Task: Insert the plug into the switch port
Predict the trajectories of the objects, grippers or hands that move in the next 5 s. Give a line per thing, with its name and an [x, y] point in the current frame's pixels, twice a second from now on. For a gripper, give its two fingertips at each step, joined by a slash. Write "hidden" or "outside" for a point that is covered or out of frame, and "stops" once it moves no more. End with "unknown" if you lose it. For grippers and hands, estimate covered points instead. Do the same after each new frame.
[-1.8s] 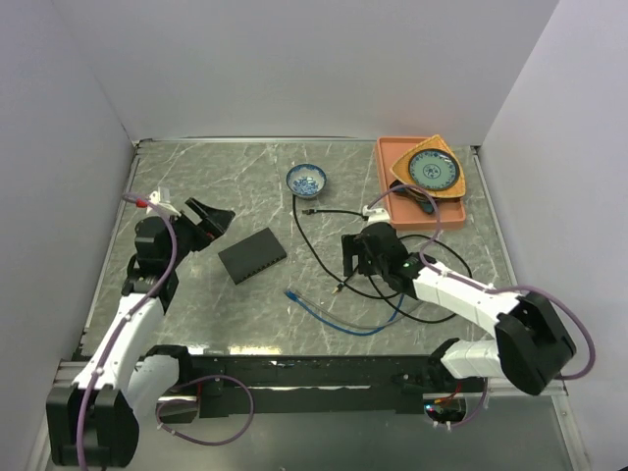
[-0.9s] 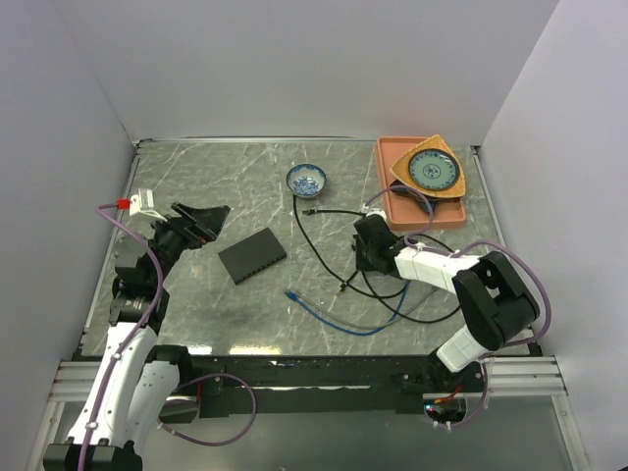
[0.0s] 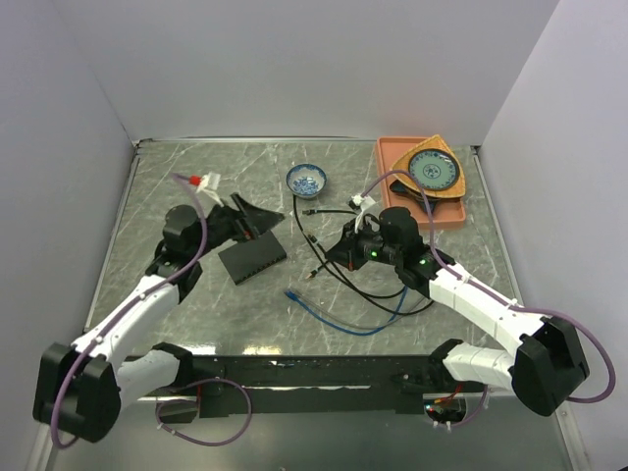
robot's left gripper: [266, 217]/[282, 214] [298, 220]/[308, 222] [306, 225]/[313, 227] [312, 226]/[313, 226] [310, 223]/[310, 223] [308, 221]/[309, 221] [308, 221]/[309, 221] [309, 221]/[310, 221] [303, 219]/[311, 218] [259, 209]/[288, 201] [226, 228]/[257, 221]
robot's right gripper: [325, 255]/[325, 255] [318, 258]/[318, 258] [320, 255]/[320, 255] [323, 253]/[323, 253] [316, 245]/[332, 232] [300, 245]/[316, 231] [304, 242]/[315, 233] [308, 239]/[311, 237] [309, 238]/[309, 238] [319, 262]/[319, 262] [314, 276]/[314, 276]

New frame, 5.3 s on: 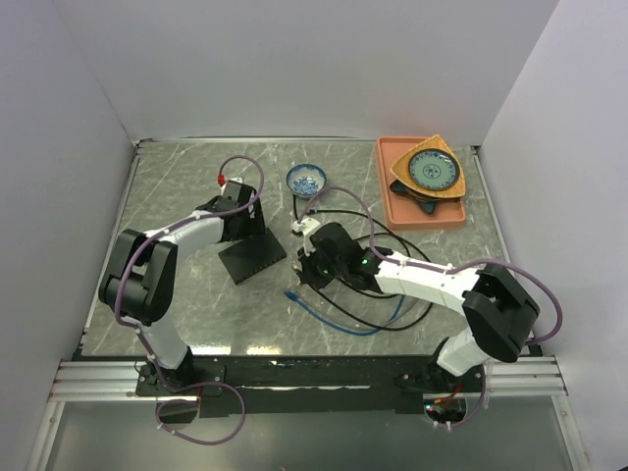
black network switch: [252, 255] [252, 255] [252, 257] [249, 268] stops
long black cable: [367, 272] [364, 273] [361, 274] [358, 277] [356, 278] [354, 280] stops
robot's left gripper: [228, 237]/[258, 232] [242, 230]/[271, 226] [244, 236]/[271, 230] [237, 252]/[265, 243] [230, 242]/[259, 233] [229, 258]/[257, 249] stops
robot's right gripper: [302, 279]/[302, 279] [292, 279]/[292, 279] [287, 289]/[287, 289] [276, 297]/[276, 297] [270, 304]/[270, 304] [270, 310]/[270, 310] [267, 307]/[267, 307] [265, 301]/[265, 301] stops

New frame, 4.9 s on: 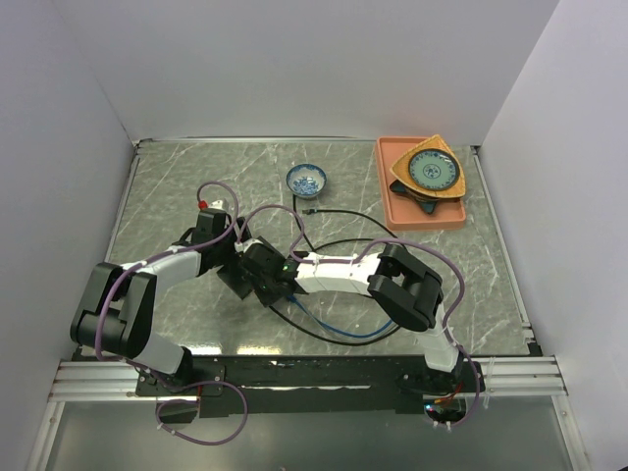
robot's left gripper: [233, 257]/[257, 249] [235, 256]/[255, 250] [239, 254]/[256, 248] [241, 253]/[256, 247] [243, 251]/[256, 245] [244, 250]/[256, 244] [246, 248]/[257, 243] [246, 248]/[258, 242] [243, 248]/[259, 240] [227, 265]/[250, 252] [212, 211]/[239, 196]
robot's right gripper: [264, 299]/[264, 299] [265, 299]/[265, 299] [265, 297]/[265, 297] [265, 296]/[265, 296] [264, 296]/[264, 296] [265, 295]/[265, 295] [265, 293]/[265, 293] [264, 291]/[264, 291] [263, 291]/[265, 291] [256, 272]/[279, 268] [261, 252]/[289, 244]

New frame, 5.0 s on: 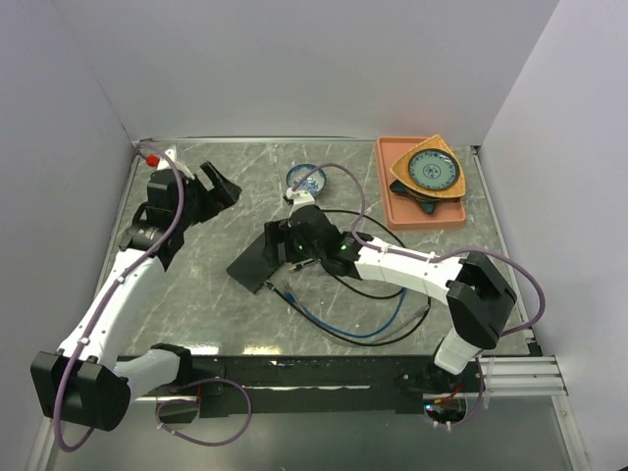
grey network cable: [354, 321] [354, 321] [354, 321] [358, 314] [377, 295] [389, 288] [365, 305] [361, 302] [364, 298] stops
robot's left gripper: [211, 204]/[239, 189] [228, 243]/[250, 227] [232, 235]/[253, 219] [232, 235]/[253, 220] [233, 235]/[254, 220] [236, 233]/[256, 218] [248, 232]/[267, 221] [284, 236]/[298, 238] [295, 237]/[304, 241] [306, 243]/[310, 245] [310, 241]/[310, 242]
robot's right gripper: [264, 254]/[293, 245] [281, 281]/[304, 273] [286, 290]/[295, 286] [291, 284]/[291, 284] [357, 211]/[357, 211] [337, 230]/[337, 230] [300, 285]/[300, 285] [305, 264]/[305, 264] [311, 261]/[311, 261] [312, 259]/[312, 259] [312, 260]/[314, 257]

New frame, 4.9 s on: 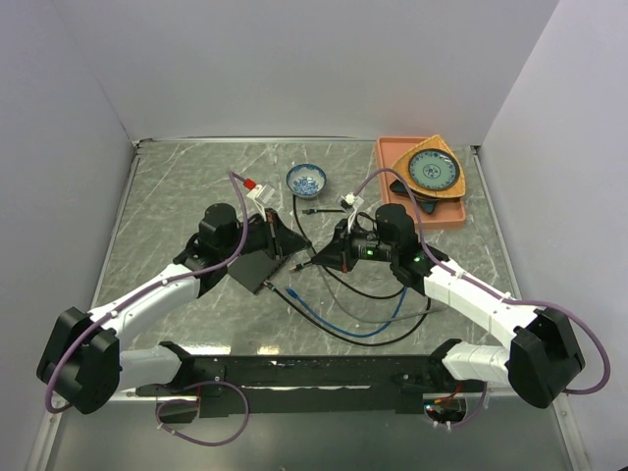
grey network cable: [364, 297] [362, 289] [359, 286] [358, 286] [358, 286] [358, 286] [357, 288] [357, 288] [357, 294] [356, 304] [352, 310]
robot's left gripper: [310, 242]/[311, 242] [307, 230]/[307, 230] [300, 224]/[301, 224] [299, 225]/[300, 225] [299, 225]/[300, 225] [300, 227]/[301, 227] [301, 227]/[302, 227] [282, 231]/[307, 223] [256, 225]/[285, 215] [241, 235]/[270, 224] [235, 249]/[262, 236]
robot's right gripper: [312, 259]/[312, 259] [312, 259]/[332, 243] [300, 249]/[324, 233] [305, 243]/[317, 236] [303, 243]/[308, 240] [301, 244]/[312, 238] [306, 241]/[306, 241] [308, 240]/[308, 240] [303, 247]/[303, 247] [299, 274]/[299, 274] [296, 288]/[296, 288]

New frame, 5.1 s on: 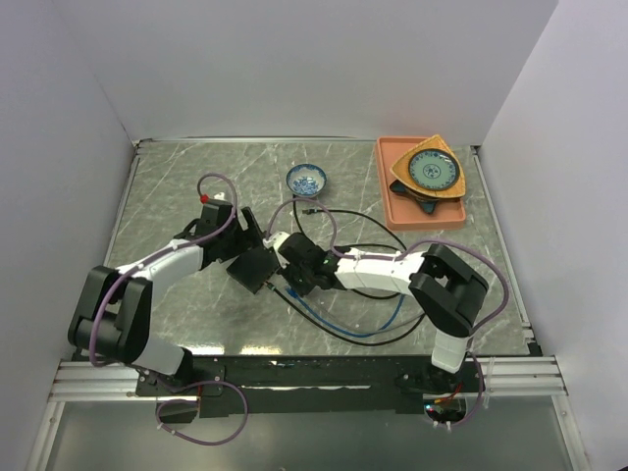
grey network cable: [351, 311] [348, 308] [347, 307] [346, 306] [345, 305] stops
robot's right gripper: [296, 287]/[296, 287] [291, 282]/[291, 282] [287, 279]/[287, 279] [285, 282]/[285, 282] [284, 281]/[284, 281] [284, 281]/[284, 281] [281, 279]/[281, 279] stops

